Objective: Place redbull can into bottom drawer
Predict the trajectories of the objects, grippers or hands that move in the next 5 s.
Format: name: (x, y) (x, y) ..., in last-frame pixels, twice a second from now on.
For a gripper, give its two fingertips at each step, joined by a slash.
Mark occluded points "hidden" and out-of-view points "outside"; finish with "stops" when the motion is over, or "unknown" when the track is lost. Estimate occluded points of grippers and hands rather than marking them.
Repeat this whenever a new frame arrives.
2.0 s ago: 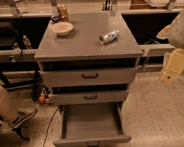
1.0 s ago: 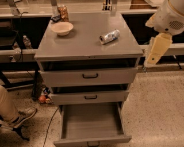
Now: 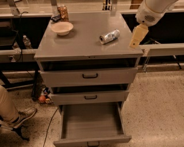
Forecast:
robot gripper with yellow fingers: (132, 48)/(135, 18) (126, 45)/(133, 18) (123, 41)/(132, 17) (117, 32)/(131, 15) (115, 29)/(132, 16) (111, 28)/(133, 18) (101, 27)/(135, 24) (98, 28)/(131, 28) (95, 30)/(126, 32) (94, 32)/(125, 35) (93, 34)/(124, 38)

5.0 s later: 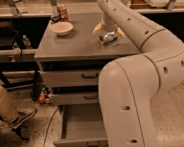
silver and blue redbull can: (110, 37) (110, 35) (110, 33) (111, 32) (114, 32) (117, 33) (117, 40) (114, 56) (111, 65) (108, 74) (106, 85)
robot gripper with yellow fingers: (93, 34)/(124, 38) (97, 35)/(121, 37) (101, 35)/(118, 37) (105, 36)/(117, 36) (108, 38)/(119, 35) (112, 40)/(122, 34) (114, 48)/(122, 40) (112, 66)/(120, 57) (111, 75)/(117, 66) (110, 84)/(115, 75) (109, 95)/(113, 85)

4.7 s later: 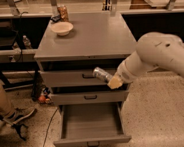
silver and blue redbull can: (107, 77) (105, 89) (102, 99) (100, 107) (99, 110) (99, 112) (99, 116) (99, 119) (98, 120) (96, 120) (96, 122)
robot gripper with yellow fingers: (110, 88)/(114, 78) (109, 98)/(113, 88) (106, 108)/(110, 99) (103, 115)/(107, 106) (102, 117)/(106, 109) (102, 120)/(105, 112) (101, 124)/(105, 116) (101, 127)/(104, 119) (99, 127)/(103, 120) (97, 127)/(102, 120) (95, 127)/(103, 118)

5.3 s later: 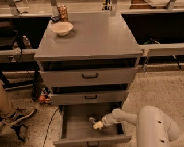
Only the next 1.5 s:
silver and blue redbull can: (96, 123) (93, 126) stops
robot gripper with yellow fingers: (93, 127)/(105, 116) (92, 129)/(107, 112) (97, 126)/(109, 112) (102, 124)/(112, 111)

